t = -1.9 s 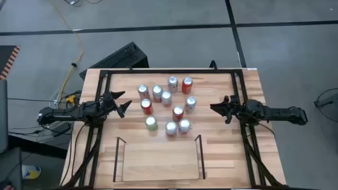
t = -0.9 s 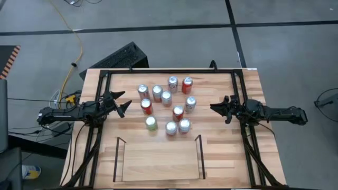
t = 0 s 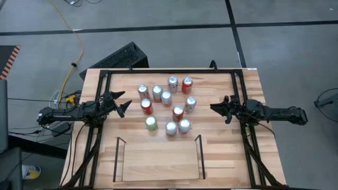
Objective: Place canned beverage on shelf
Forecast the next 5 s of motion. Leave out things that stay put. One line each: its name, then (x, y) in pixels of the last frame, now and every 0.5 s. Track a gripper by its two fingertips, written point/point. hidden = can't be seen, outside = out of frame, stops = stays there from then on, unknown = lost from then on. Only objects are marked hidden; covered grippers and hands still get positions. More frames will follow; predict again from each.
robot's left gripper: (125, 91)/(132, 100) (126, 92)/(132, 99) (127, 93)/(131, 98) (126, 93)/(130, 97) (127, 95)/(130, 97) (127, 92)/(125, 93) (125, 89)/(120, 91) (124, 89)/(121, 91) (125, 89)/(122, 92) stops
robot's right gripper: (210, 107)/(210, 105) (210, 107)/(210, 105) (210, 106)/(210, 105) (213, 101)/(212, 100) (218, 95)/(218, 94) (220, 91)/(221, 86) (205, 92)/(209, 84) (193, 100)/(196, 92) (189, 105)/(191, 96) stops

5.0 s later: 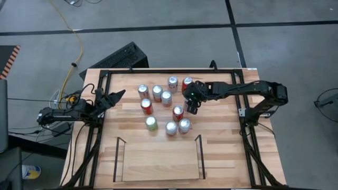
silver soda can: (190, 105) (190, 105) (190, 105) (190, 105) hidden hidden (180, 114) (174, 125) (169, 135) (159, 144) (155, 148)
robot's left gripper: (126, 90)/(124, 92) (126, 90)/(124, 93) (126, 91)/(125, 93) (126, 91)/(125, 93) (126, 91)/(125, 93) (127, 91)/(125, 93) (127, 92)/(126, 95) (131, 100)/(127, 104) (132, 103)/(127, 107) (133, 105)/(128, 108) (133, 109)/(128, 112)
robot's right gripper: (188, 104)/(190, 98) (188, 106)/(190, 98) (188, 107)/(192, 95) (189, 107)/(192, 98) (192, 99)/(196, 92) (185, 94)/(190, 86) (182, 130)/(187, 121) (171, 144)/(176, 134) (171, 138)/(175, 128) (160, 146)/(164, 136) (155, 149)/(159, 139)

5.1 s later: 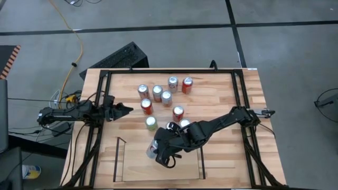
silver soda can: (154, 148) hidden hidden hidden hidden hidden hidden (169, 149) stops
robot's left gripper: (134, 109)/(129, 113) (134, 111)/(131, 114) (134, 111)/(131, 115) (134, 111)/(131, 115) (134, 111)/(132, 115) (134, 111)/(131, 115) (121, 105)/(123, 110) (108, 110)/(112, 117) (103, 124)/(105, 128) (106, 140)/(106, 140) (115, 146)/(115, 146)
robot's right gripper: (155, 148)/(159, 138) (164, 145)/(168, 136) (168, 145)/(172, 136) (168, 144)/(172, 134) (167, 149)/(171, 138) (167, 157)/(172, 143) (166, 148)/(173, 135) (179, 139)/(186, 126) (181, 145)/(188, 132) stops

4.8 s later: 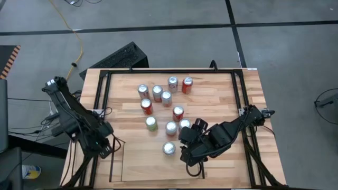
robot's left gripper: (110, 144)/(110, 144) (115, 146)/(115, 146) (114, 133)/(114, 133) (138, 132)/(136, 139) (158, 126)/(154, 138) (172, 136)/(168, 148) (173, 143)/(169, 154) (175, 145)/(170, 156) (174, 143)/(169, 155) stops
robot's right gripper: (182, 145)/(187, 132) (182, 146)/(187, 132) (184, 150)/(189, 136) (188, 156)/(192, 142) (191, 162)/(195, 147) (193, 166)/(198, 151) stops

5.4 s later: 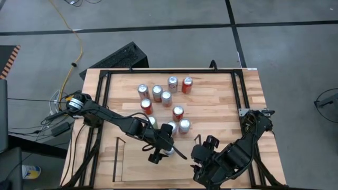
silver soda can: (168, 150) (162, 148) (147, 146) (132, 156) (127, 168) (127, 173) (128, 175) (128, 174) (128, 174) (130, 174) (132, 173)
robot's left gripper: (174, 143)/(169, 156) (168, 142)/(165, 152) (151, 140)/(147, 150) (136, 151)/(130, 161) (135, 167)/(128, 176) (134, 171)/(126, 179) (134, 173)/(126, 182) (134, 173)/(126, 181) (135, 173)/(126, 181) (136, 171)/(127, 180) (137, 166)/(127, 176)
robot's right gripper: (192, 164)/(197, 150) (192, 164)/(197, 150) (191, 162)/(196, 148) (190, 160)/(195, 146) (189, 158)/(194, 145) (189, 158)/(194, 144) (189, 158)/(194, 144) stops

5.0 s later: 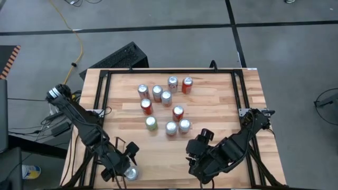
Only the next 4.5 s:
robot's left gripper: (137, 166)/(127, 176) (135, 154)/(127, 167) (117, 155)/(112, 161) (101, 163)/(100, 163) (101, 163)/(101, 163) (101, 163)/(101, 163) (101, 162)/(101, 162) (108, 154)/(108, 154) stops
robot's right gripper: (188, 156)/(192, 142) (167, 153)/(170, 140) (144, 161)/(144, 160) (139, 169)/(139, 169) (139, 171)/(139, 171) (139, 172)/(139, 172) (138, 172)/(138, 172) (141, 175)/(141, 175) (137, 175)/(137, 175) (136, 176)/(136, 176)

